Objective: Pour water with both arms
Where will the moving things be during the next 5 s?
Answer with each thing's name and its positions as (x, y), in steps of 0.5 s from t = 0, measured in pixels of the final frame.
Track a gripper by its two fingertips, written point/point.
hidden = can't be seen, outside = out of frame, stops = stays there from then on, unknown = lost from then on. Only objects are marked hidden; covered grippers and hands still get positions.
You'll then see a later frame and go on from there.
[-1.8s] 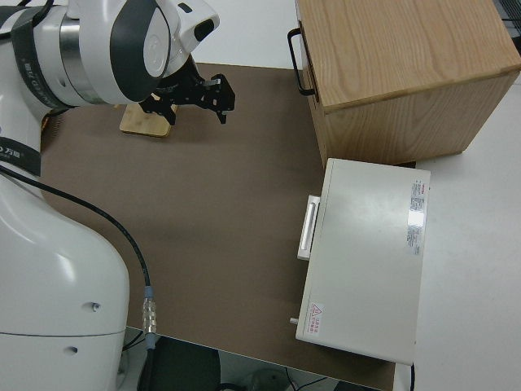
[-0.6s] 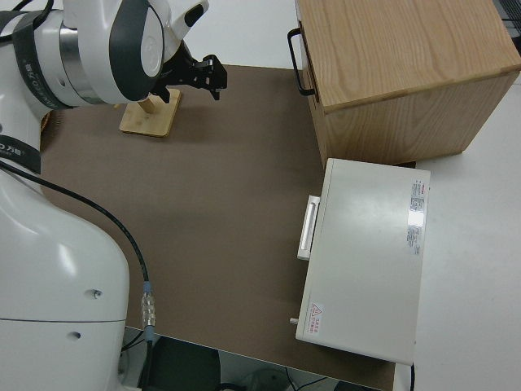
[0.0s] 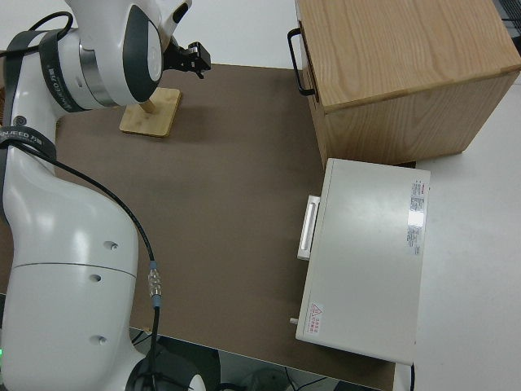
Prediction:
robot's right gripper: (199, 74)/(158, 79) (178, 70)/(141, 81) (164, 64)/(132, 81) (162, 62)/(132, 81) (152, 61)/(128, 84) (150, 63)/(131, 89) (151, 64)/(137, 91) (150, 68)/(140, 87) (151, 69)/(141, 88) (149, 72)/(143, 83) (149, 68)/(143, 79)

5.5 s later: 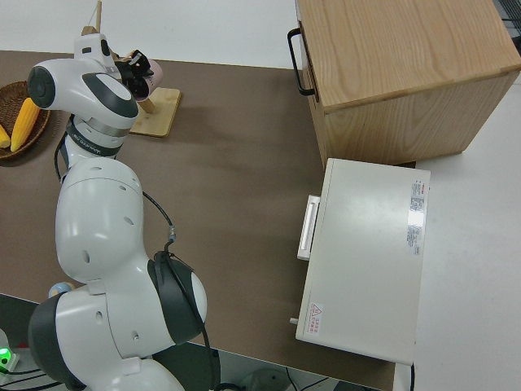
pink mug: (144, 80) (144, 80) (144, 80) (144, 80) (144, 80) (145, 80) (146, 79) (147, 78) (148, 77) (151, 76) (161, 76)
robot's right gripper: (150, 71)/(146, 77) (149, 71)/(146, 76) (148, 70)/(147, 71) (148, 69)/(147, 71) (149, 69)/(148, 71) (149, 68)/(148, 70) (148, 67)/(147, 69) (153, 67)/(152, 69) (153, 66)/(152, 67) (156, 65)/(155, 66) (165, 64)/(164, 65)

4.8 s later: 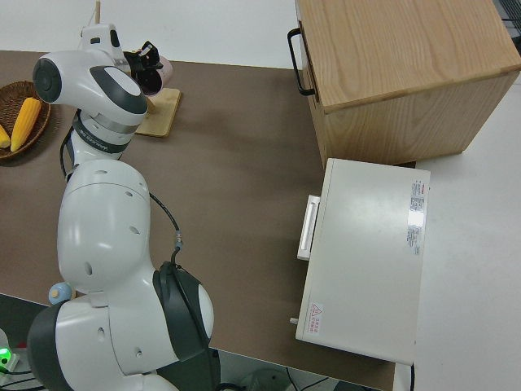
pink mug: (153, 76) (172, 75) (190, 75) (170, 102) (145, 126) (101, 128) (61, 131) (51, 136) (48, 142) (45, 148) (45, 154)
robot's right gripper: (159, 64)/(158, 66) (178, 62)/(177, 64) (196, 66)/(195, 67) (183, 105)/(181, 106) (161, 128)/(159, 128) (115, 140)/(113, 139) (72, 140)/(70, 140) (63, 143)/(61, 143) (55, 155)/(53, 154) (58, 158)/(56, 157) (49, 168)/(48, 167)

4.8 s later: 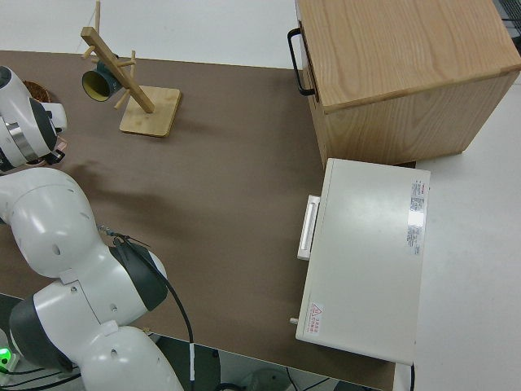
pink mug: (44, 152) (46, 157) (48, 162) (51, 163) (52, 163) (52, 163) hidden hidden hidden (52, 163) (52, 163)
robot's left gripper: outside outside outside outside outside outside outside outside outside outside (8, 186)/outside
robot's right gripper: (51, 163)/(49, 162) (52, 173)/(51, 172) (55, 173)/(53, 172) (62, 176)/(50, 170) (67, 178)/(41, 164) (68, 163)/(40, 150) (104, 126)/(70, 126) (163, 114)/(128, 122) (205, 115)/(167, 122) (217, 125)/(173, 127) (203, 149)/(156, 149)

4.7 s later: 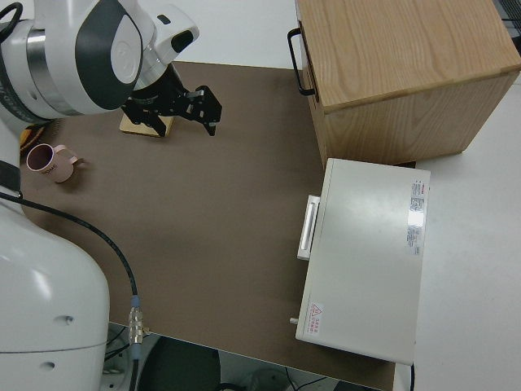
robot's left gripper: (2, 184)/outside (10, 184)/outside (20, 187)/(4, 182) (21, 193)/(6, 188) (20, 193)/(5, 188) (20, 193)/(5, 188) (18, 193)/(4, 189) (18, 194)/(3, 189) (15, 194)/outside stops
robot's right gripper: (213, 131)/(167, 132) (204, 155)/(157, 155) (227, 161)/(181, 157) (221, 152)/(174, 150) stops

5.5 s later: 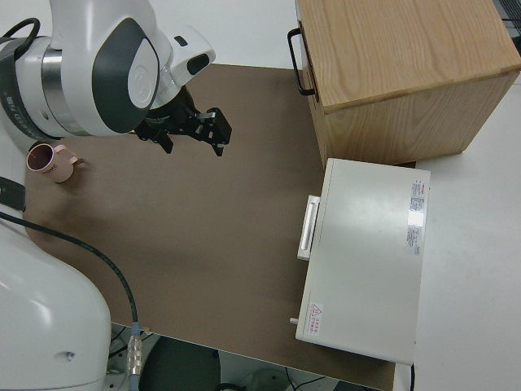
robot's left gripper: (14, 192)/outside (12, 190)/outside (10, 186)/outside (9, 188)/outside (5, 185)/outside outside outside outside outside outside outside

